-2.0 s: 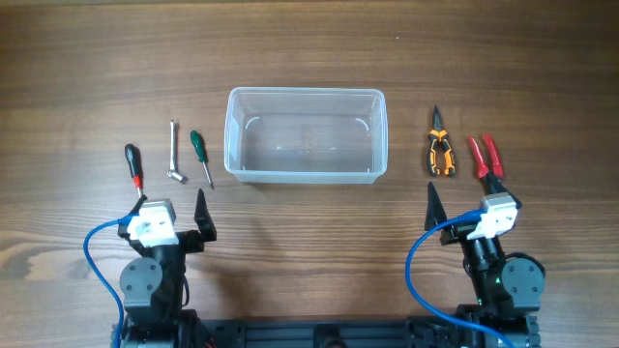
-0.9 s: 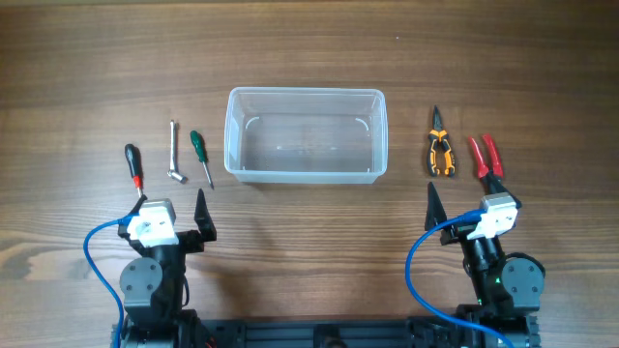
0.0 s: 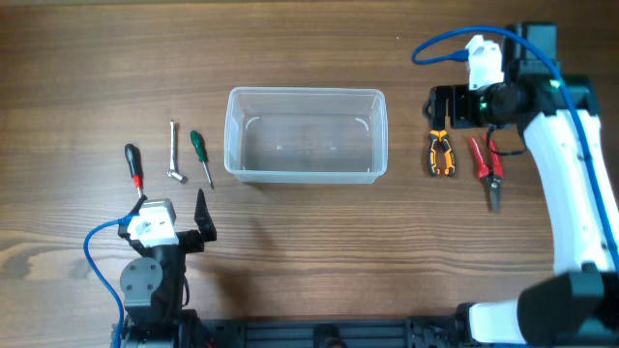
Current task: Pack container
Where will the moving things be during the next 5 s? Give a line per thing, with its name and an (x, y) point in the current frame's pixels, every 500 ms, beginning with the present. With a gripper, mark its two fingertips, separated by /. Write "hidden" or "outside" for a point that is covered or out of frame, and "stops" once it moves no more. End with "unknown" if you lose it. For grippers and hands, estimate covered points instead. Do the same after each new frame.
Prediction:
orange and black pliers: (440, 144) (440, 144) (440, 144) (440, 144) (441, 142) (441, 130) (423, 42) (321, 113) (307, 148) (312, 168) (312, 168)
robot's right gripper: (427, 109)/(474, 105) (441, 126)/(458, 125) (423, 152)/(438, 151) (424, 145)/(440, 145) (428, 154)/(436, 154) (431, 149)/(434, 149) (411, 63)/(414, 61) (307, 130)/(308, 127) (315, 165)/(315, 163) (314, 180)/(321, 166) (317, 116)/(330, 107)

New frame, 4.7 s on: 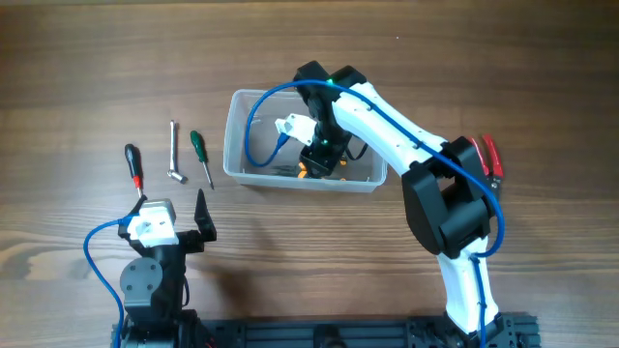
red-handled snips: (488, 171) (488, 171) (488, 171) (488, 171) (488, 171) (488, 171) (488, 171) (485, 172) (461, 131) (387, 95) (323, 137)
robot's right gripper: (313, 177)/(320, 166) (393, 77)/(412, 72) (497, 69)/(520, 69) (543, 31)/(579, 28) (500, 97)/(532, 95) (471, 152)/(496, 151) (466, 168)/(488, 167) (465, 164)/(484, 163) (477, 139)/(479, 139) (319, 96)/(320, 93) (310, 148)/(310, 146)

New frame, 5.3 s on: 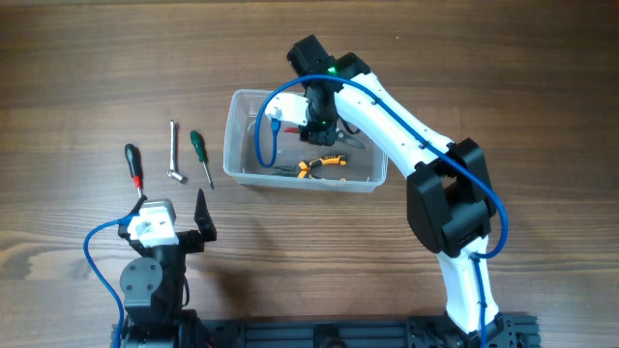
silver socket wrench: (175, 153) (175, 153) (175, 153) (175, 153) (175, 153) (175, 153) (175, 153) (175, 153) (173, 150) (171, 147) (219, 78)
robot's left gripper: (144, 197)/(198, 192) (144, 197)/(198, 192) (144, 197)/(198, 192) (144, 197)/(198, 192) (143, 195)/(197, 189) (134, 134)/(191, 126) (140, 149)/(174, 140) (158, 148)/(191, 146) (167, 149)/(189, 150) (172, 152)/(172, 152) (190, 60)/(191, 60)
robot's right gripper: (308, 136)/(308, 134) (306, 155)/(309, 140) (379, 53)/(411, 40) (535, 56)/(593, 69) stops

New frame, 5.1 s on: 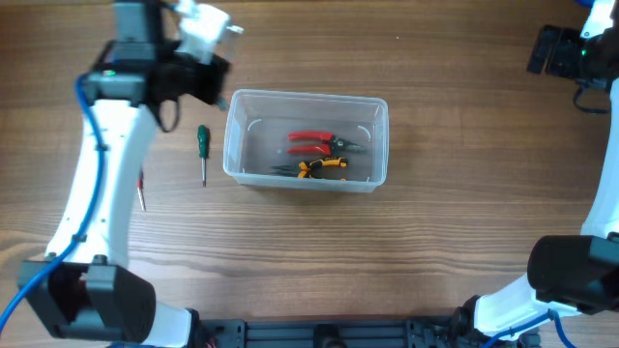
silver socket wrench: (227, 67) (290, 138) (301, 155) (306, 163) stops
green screwdriver: (203, 154) hidden hidden (203, 154) (203, 154) (203, 154) (204, 153) (205, 125) (239, 95) (308, 148) (306, 155)
robot's left gripper: (225, 64)/(225, 64) (310, 138)/(310, 138) (306, 139)/(315, 161) (202, 61)/(221, 65) (178, 98)/(196, 97) (195, 143)/(212, 141) (200, 142)/(210, 141) (198, 141)/(200, 141) (295, 85)/(296, 87) (320, 148)/(321, 153) (284, 52)/(303, 78)

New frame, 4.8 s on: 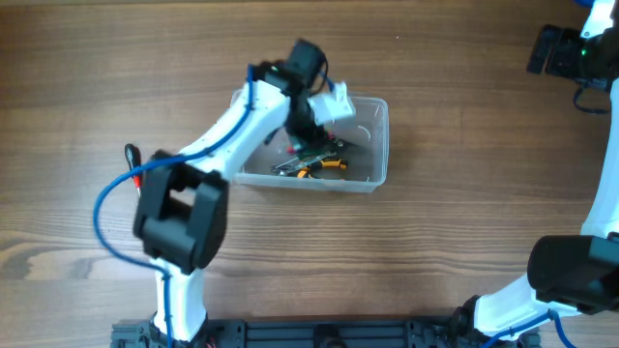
black and red screwdriver: (135, 174) (135, 174) (135, 174) (134, 173) (125, 130) (220, 75) (319, 130) (302, 147) stops
robot's left gripper: (314, 123)/(322, 145) (114, 94)/(146, 91) (120, 156)/(145, 148) (125, 172)/(145, 162) (131, 149)/(133, 147) (204, 55)/(206, 56) (334, 125)/(334, 127) (318, 138)/(319, 156) (281, 22)/(309, 72) (137, 15)/(196, 27) (135, 15)/(195, 27)

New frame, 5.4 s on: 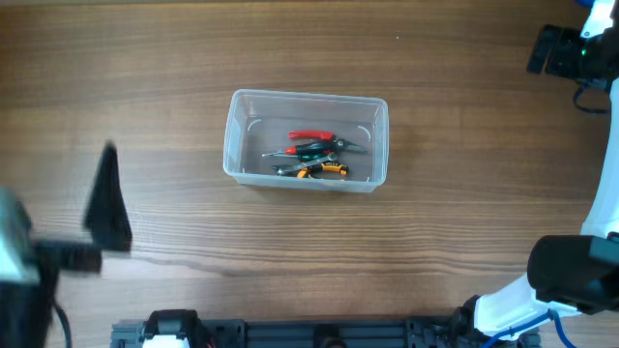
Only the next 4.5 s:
robot's left gripper: outside/(113, 129) (168, 166)/(227, 188) (164, 182)/(220, 193) (155, 188)/(208, 188) stops
robot's right gripper: (534, 55)/(591, 69) (534, 56)/(591, 69) (534, 56)/(591, 69) (534, 56)/(591, 69) (534, 56)/(591, 69) (534, 56)/(591, 69) (530, 71)/(617, 68) (466, 140)/(532, 130) (439, 178)/(489, 173) (434, 182)/(483, 177)

